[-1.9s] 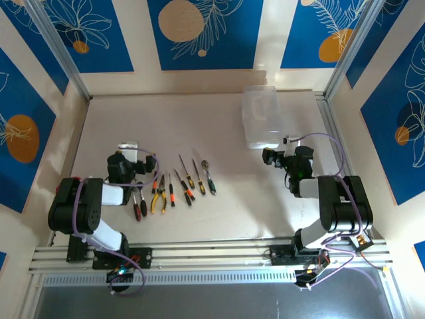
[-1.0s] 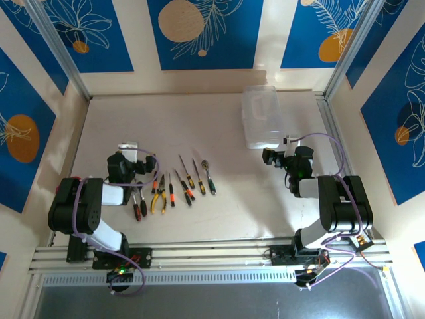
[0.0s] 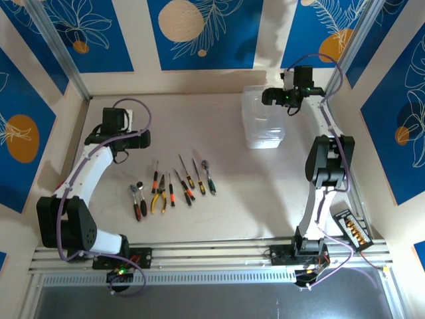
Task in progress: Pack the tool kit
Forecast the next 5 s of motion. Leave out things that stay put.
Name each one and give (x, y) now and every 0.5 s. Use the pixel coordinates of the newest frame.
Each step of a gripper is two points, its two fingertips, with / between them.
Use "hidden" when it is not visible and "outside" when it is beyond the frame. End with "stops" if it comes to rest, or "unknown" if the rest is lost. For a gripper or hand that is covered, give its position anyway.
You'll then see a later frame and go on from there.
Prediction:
clear plastic toolbox: (262, 117) (262, 117) (259, 122) (252, 135) (246, 141) (245, 142) (242, 143) (240, 144) (240, 144) (238, 143) (235, 140)
robot's left gripper: (121, 138)/(145, 138) (123, 144)/(147, 143) (126, 148)/(149, 148) (132, 147)/(155, 147) (147, 149)/(169, 150) (153, 146)/(175, 149) (155, 146)/(178, 149) (173, 131)/(193, 133) (216, 132)/(232, 130) (229, 134)/(245, 131) (226, 133)/(243, 131)
robot's right gripper: (266, 99)/(286, 100) (260, 111)/(278, 112) (262, 114)/(276, 114) (258, 133)/(269, 138) (252, 139)/(259, 145) (255, 139)/(262, 148) (256, 146)/(264, 155) (264, 137)/(277, 148) (257, 135)/(266, 141) (254, 132)/(260, 136) (251, 130)/(258, 134)

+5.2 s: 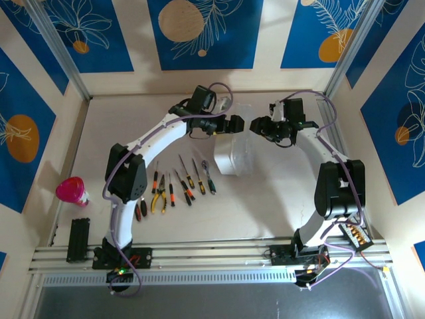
clear plastic toolbox: (234, 139) (236, 136) (240, 134) (242, 134) (240, 133) (245, 138) stops
robot's left gripper: (226, 132)/(244, 131) (229, 131)/(245, 128) (233, 130)/(245, 127) (238, 131)/(246, 129) (227, 134)/(236, 134) (223, 150)/(234, 147) (204, 148)/(219, 148) (177, 157)/(196, 157) (175, 160)/(194, 160) (181, 145)/(199, 145) (219, 140)/(234, 140)
robot's right gripper: (250, 129)/(257, 132) (250, 125)/(257, 129) (253, 122)/(260, 126) (253, 120)/(260, 124) (245, 125)/(253, 128) (240, 133)/(247, 136) (244, 130)/(262, 133) (246, 134)/(268, 134) (246, 135)/(263, 135) (251, 136)/(266, 137) (254, 135)/(266, 139)

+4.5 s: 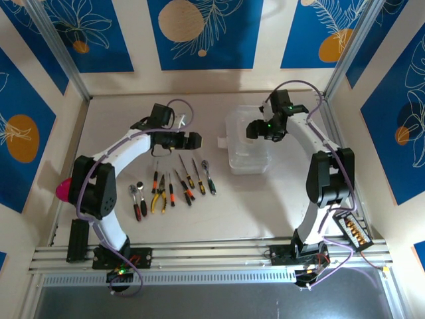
robot's left gripper: (181, 145)/(199, 144) (220, 140)/(234, 140) (232, 131)/(243, 129) (235, 134)/(246, 133) (238, 135)/(250, 134) (240, 137)/(251, 136) (243, 133)/(255, 133) (245, 129)/(257, 129) (245, 130)/(257, 129) (238, 128)/(250, 129) (208, 144)/(224, 144)
robot's right gripper: (251, 136)/(266, 137) (254, 135)/(266, 139) (254, 134)/(265, 140) (255, 133)/(265, 138) (254, 134)/(265, 139) (257, 131)/(274, 137) (257, 136)/(278, 137) (244, 159)/(267, 149) (243, 158)/(266, 145) (249, 152)/(270, 143) (251, 151)/(272, 142)

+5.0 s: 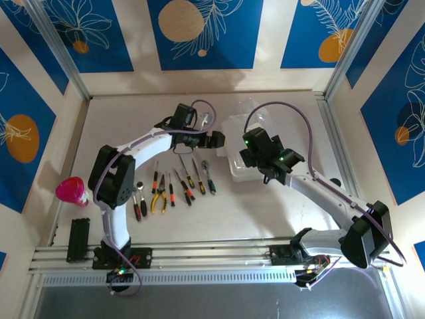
clear plastic toolbox: (249, 141) (250, 141) (251, 141) (254, 140) (261, 139) (266, 141) (267, 143) (264, 144) stops
robot's left gripper: (208, 143)/(225, 143) (211, 150)/(227, 150) (214, 149)/(230, 149) (214, 149)/(230, 149) (215, 149)/(231, 149) (215, 149)/(231, 148) (214, 149)/(230, 149) (190, 142)/(210, 143) (142, 178)/(164, 177) (151, 192)/(164, 192) (155, 197)/(162, 196)
robot's right gripper: (251, 151)/(272, 142) (253, 151)/(274, 142) (252, 151)/(273, 143) (263, 148)/(285, 141) (287, 140)/(308, 143) (295, 142)/(312, 151) (301, 144)/(319, 154) (267, 136)/(291, 138) (239, 148)/(262, 145) (236, 148)/(259, 145) (236, 148)/(258, 145)

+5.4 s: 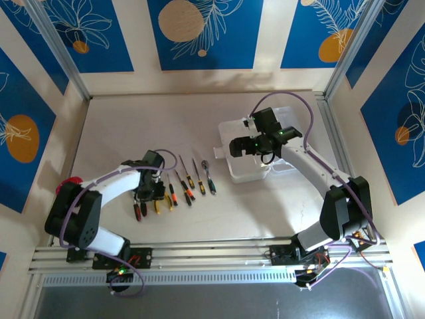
yellow-handled pliers: (161, 195) (161, 195) (170, 178) (180, 161) (190, 147) (204, 145) (218, 143) (222, 142) (222, 142) (233, 141) (242, 142)
robot's left gripper: (155, 199)/(159, 198) (156, 199)/(157, 199) (154, 196)/(155, 196) (160, 169)/(160, 169) (192, 151)/(193, 151) (214, 146)/(214, 146) (219, 148)/(219, 148) (219, 147)/(219, 147) (219, 146)/(219, 146) (214, 140)/(223, 142) (171, 151)/(191, 152)
robot's right gripper: (235, 150)/(257, 147) (234, 151)/(257, 147) (234, 151)/(256, 147) (235, 148)/(257, 145) (233, 145)/(253, 142) (229, 145)/(241, 142) (223, 146)/(230, 145) (224, 146)/(226, 146) (226, 145)/(226, 145) (237, 140)/(237, 140) (249, 147)/(249, 147)

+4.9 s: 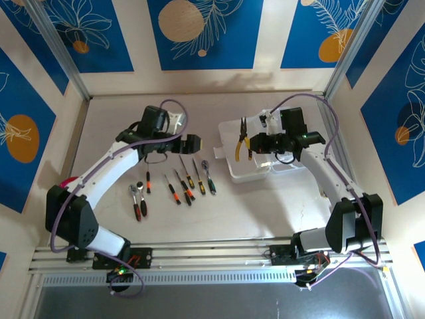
yellow-handled pliers: (244, 140) (236, 148) (231, 153) (233, 154) stops
ratchet with red and black handle: (135, 203) (135, 203) (135, 203) (135, 203) (135, 203) (135, 203) (137, 198) (138, 196) (135, 197) (157, 173) (190, 152)
robot's left gripper: (180, 144)/(199, 145) (156, 169)/(178, 168) (152, 174)/(174, 172) (136, 177)/(159, 172) (121, 190)/(142, 183) (123, 197)/(134, 192) (133, 189)/(136, 188) (135, 186)/(137, 185) (132, 186)/(133, 185) (157, 160)/(158, 160) (190, 138)/(191, 138)
robot's right gripper: (249, 145)/(249, 145) (240, 153)/(240, 153) (233, 154)/(233, 154) (228, 148)/(233, 147) (221, 143)/(240, 140) (221, 141)/(240, 137) (221, 143)/(240, 138) (222, 146)/(241, 141) (221, 146)/(241, 141) (210, 147)/(227, 142) (197, 154)/(209, 149)

